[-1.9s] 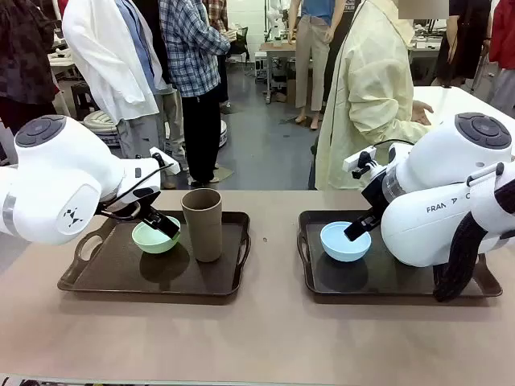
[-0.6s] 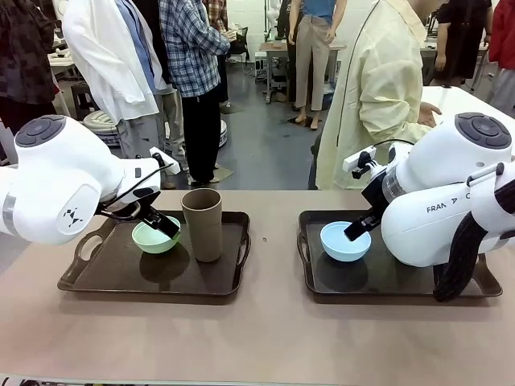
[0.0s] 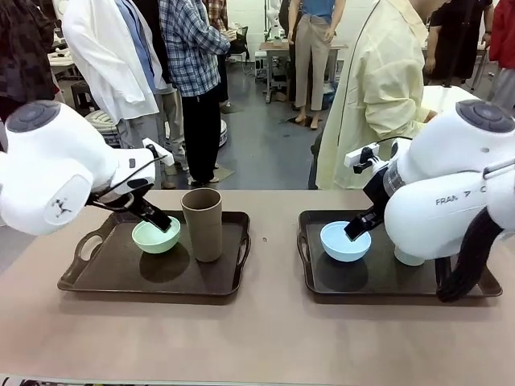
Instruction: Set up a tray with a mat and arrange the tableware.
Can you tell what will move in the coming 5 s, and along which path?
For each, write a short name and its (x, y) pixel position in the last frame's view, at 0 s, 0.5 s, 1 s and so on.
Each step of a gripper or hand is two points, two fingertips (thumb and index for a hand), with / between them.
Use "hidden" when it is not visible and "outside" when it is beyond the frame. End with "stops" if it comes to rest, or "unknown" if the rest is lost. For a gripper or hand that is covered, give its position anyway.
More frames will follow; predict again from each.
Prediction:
blue cloth mat: hidden (441, 125) (438, 126) (430, 128) (418, 131) (374, 134) (313, 139) (264, 147) (235, 156) (196, 163) (168, 167)
hand on the left: outside outside outside (436, 117)/(436, 127) (413, 119)/(410, 130) (362, 121)/(359, 132) (299, 123)/(292, 131) (261, 125)/(254, 131) (234, 131)/(227, 138) (186, 143)/(181, 148) (149, 158)/(143, 159)
hand on the right: (435, 121)/(441, 116) (443, 117)/(452, 114) (437, 113)/(447, 111) (424, 112)/(434, 110) (417, 116)/(426, 116) (377, 117)/(383, 121) (323, 124)/(331, 132) (276, 136)/(284, 145) (247, 146)/(255, 154) (212, 150)/(222, 158) (194, 154)/(202, 161)
robot's left gripper: (164, 228)/(137, 211) (127, 235)/(94, 216) (119, 196)/(89, 204) (81, 166)/(66, 193) (78, 169)/(63, 197) (77, 173)/(68, 209) (34, 155)/(34, 201) (47, 163)/(45, 206) stops
robot's right gripper: (381, 221)/(350, 237) (413, 237)/(376, 254) (482, 230)/(441, 232) outside outside outside outside outside stops

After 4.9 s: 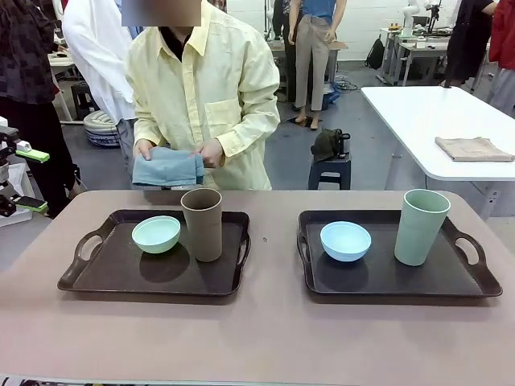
blue cloth mat: (167, 167) (170, 168) (170, 167) (171, 166) (174, 162) (179, 152) (190, 134) (195, 140) (200, 146) (204, 146) (206, 145)
hand on the left: (149, 158)/(143, 159) (149, 157)/(142, 160) (149, 155)/(141, 159) (149, 153)/(141, 157) (153, 140)/(150, 147) (164, 121)/(164, 131) (190, 112)/(179, 120) (190, 115)/(184, 126) (191, 118)/(189, 131) (191, 111)/(185, 124) (190, 111)/(184, 125)
hand on the right: (193, 154)/(201, 161) (196, 157)/(205, 163) (197, 156)/(206, 163) (197, 154)/(206, 161) (200, 157)/(205, 169) (201, 157)/(203, 174) (196, 132)/(202, 140) (196, 123)/(205, 130) (196, 113)/(208, 121) (193, 112)/(202, 118) (192, 112)/(199, 118)
robot's left gripper: (45, 162)/(43, 206) (45, 162)/(43, 206) (45, 162)/(43, 206) (45, 162)/(43, 206) (46, 167)/(39, 208) (31, 153)/outside (32, 130)/outside (42, 127)/outside (39, 122)/outside (98, 126)/(52, 135) (120, 152)/(79, 155)
robot's right gripper: outside outside outside outside outside outside (421, 166)/(386, 172) (372, 192)/(347, 208) (374, 189)/(349, 205) (305, 161)/(297, 190) (256, 164)/(257, 187)

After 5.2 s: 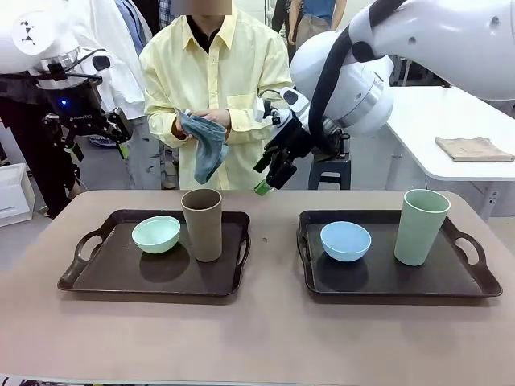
tall brown cup: (204, 224) (204, 224) (204, 224) (204, 224) (204, 224) (204, 224) (203, 224) (200, 222) (198, 220) (196, 218) (194, 216)
blue cloth mat: (206, 144) (208, 145) (202, 146) (198, 146) (204, 143) (200, 129) (192, 134) (196, 143) (203, 147) (203, 149) (199, 152)
hand on the left: (189, 113)/(184, 127) (183, 115)/(194, 133) (181, 116)/(191, 129) (159, 114)/(166, 126) (138, 104)/(146, 116) (140, 82)/(146, 92) (155, 69)/(161, 78) (178, 84)/(179, 92) (188, 100)/(181, 108) (196, 115)/(194, 121) (193, 117)/(188, 124)
hand on the right: (192, 113)/(200, 118) (194, 113)/(203, 119) (205, 116)/(208, 124) (227, 127)/(229, 136) (247, 137)/(257, 144) (253, 141)/(261, 148) (243, 150)/(249, 158) (226, 142)/(228, 149) (211, 120)/(209, 127) (212, 116)/(208, 123) (202, 116)/(203, 125)
robot's left gripper: (123, 158)/(82, 161) (126, 167)/(86, 170) (128, 169)/(89, 172) (133, 203)/(97, 206) (135, 209)/(100, 213) (138, 210)/(103, 212) (141, 216)/(106, 217) (143, 219)/(108, 219) (152, 219)/(119, 220) (159, 229)/(126, 229) (157, 233)/(124, 233)
robot's right gripper: (256, 173)/(257, 193) (256, 180)/(254, 197) (254, 180)/(254, 199) (242, 189)/(242, 208) (233, 209)/(232, 228) (224, 218)/(224, 237) (220, 219)/(219, 237) (211, 223)/(212, 242) (207, 219)/(207, 238) (200, 219)/(200, 238) (194, 219)/(194, 237)

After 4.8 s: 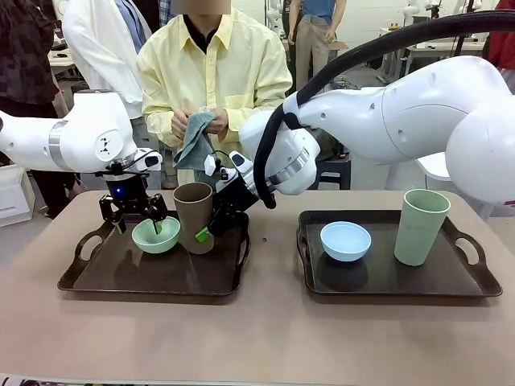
light green bowl: (156, 234) (154, 234) (155, 234) (154, 231) (143, 216) (117, 187) (97, 163) stops
tall brown cup: (196, 217) (192, 214) (192, 213) (191, 209) (188, 195) (180, 180) (175, 169) stops
blue cloth mat: (198, 149) (200, 156) (201, 156) (201, 156) (192, 156) (195, 151) (196, 151) (192, 177) (153, 234) (157, 256) (159, 265)
hand on the left: (192, 113)/(189, 121) (193, 121)/(186, 127) (190, 126)/(182, 134) (183, 130)/(175, 139) (166, 128)/(157, 134) (152, 111)/(144, 119) (139, 110)/(131, 119) (123, 171)/(118, 179) (64, 240)/(49, 244) (58, 264)/(40, 263) (87, 237)/(74, 242)
hand on the right: (208, 113)/(204, 123) (194, 120)/(201, 127) (206, 126)/(211, 132) (216, 130)/(220, 137) outside outside outside (256, 173)/(259, 182) (239, 234)/(242, 248) (240, 257)/(246, 268) (239, 233)/(250, 244)
robot's left gripper: (157, 232)/(124, 232) (154, 235)/(129, 235) (149, 238)/(134, 238) (139, 237)/(136, 237) (120, 215)/(119, 215) (72, 165)/(70, 165) stops
robot's right gripper: (197, 220)/(197, 238) (190, 223)/(189, 234) (188, 223)/(188, 234) (191, 222)/(190, 233) (187, 195)/(186, 214) (182, 176)/(180, 201) stops

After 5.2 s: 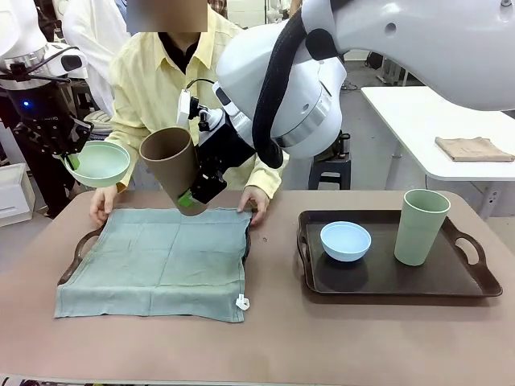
light green bowl: (97, 163) (97, 163) (98, 165) (98, 167) (108, 191) (119, 217) (121, 222) (127, 229) (137, 235) (142, 240) (142, 240)
tall brown cup: (175, 170) (175, 170) (175, 168) (176, 166) (186, 185) (197, 208) (197, 215) (199, 221) (199, 227) (198, 231) (198, 232)
hand on the left: (108, 212)/(100, 223) (120, 207)/(110, 211) (139, 200)/(131, 204) (157, 193)/(151, 196) (167, 189)/(160, 193) (173, 189)/(165, 193) (183, 188)/(176, 192) outside outside outside (332, 142)/(333, 148)
hand on the right: (239, 211)/(252, 224) (245, 208)/(253, 213) outside outside outside outside outside outside outside outside outside
robot's left gripper: (73, 167)/(71, 167) (73, 167)/(71, 167) (73, 167)/(71, 167) (73, 167)/(71, 167) (84, 199)/(82, 199) (100, 228)/(99, 229) (101, 229)/(99, 229) (110, 237)/(109, 238) (124, 245)/(123, 245) (125, 246)/(123, 247) (131, 245)/(116, 248)
robot's right gripper: (182, 177)/(180, 202) (182, 177)/(180, 202) (182, 177)/(180, 202) (182, 177)/(180, 202) (189, 184)/(183, 202) (196, 222)/(192, 239) (197, 222)/(192, 240) (201, 235)/(197, 252) (197, 236)/(194, 254) stops

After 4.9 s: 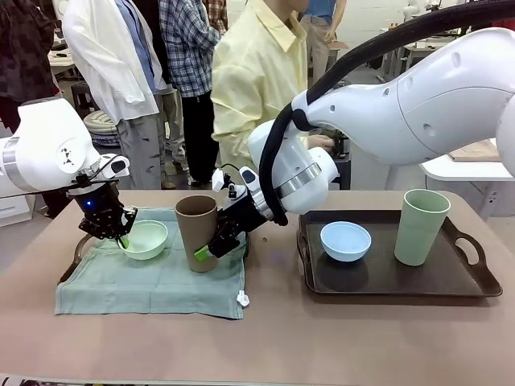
beige cloth mat: (474, 149) (474, 149) (474, 149) (474, 149) (474, 149) (474, 148) (473, 145) (461, 122) (441, 112) (439, 115) (432, 121)
hand on the left: (332, 142)/(333, 148) outside (418, 142)/(420, 151) (448, 143)/(451, 150) (476, 152)/(486, 154) (498, 158)/(513, 158) (495, 155)/(510, 158) (484, 122)/(496, 131) (461, 113)/(472, 126) (447, 113)/(455, 125) (430, 120)/(434, 129)
hand on the right: outside outside outside (421, 129)/(429, 125) (444, 131)/(451, 125) (462, 133)/(469, 126) (462, 131)/(471, 128) (452, 107)/(462, 105) (435, 99)/(447, 98) (433, 103)/(444, 102) (427, 109)/(437, 107)
robot's left gripper: (126, 246)/(121, 247) (132, 245)/(110, 249) (128, 238)/(92, 244) (113, 213)/(74, 212) (122, 184)/(81, 180) (138, 170)/(98, 167) (137, 172)/(97, 168) (137, 172)/(97, 168) (137, 172)/(96, 168) (136, 173)/(96, 170) (135, 169)/(97, 175)
robot's right gripper: (197, 239)/(196, 257) (202, 234)/(200, 257) (228, 225)/(224, 248) (275, 219)/(259, 236) (314, 197)/(278, 200) (324, 160)/(274, 161) (322, 159)/(272, 159) (322, 159)/(272, 160) (322, 159)/(272, 160) (345, 163)/(294, 169) (502, 165)/(441, 156)

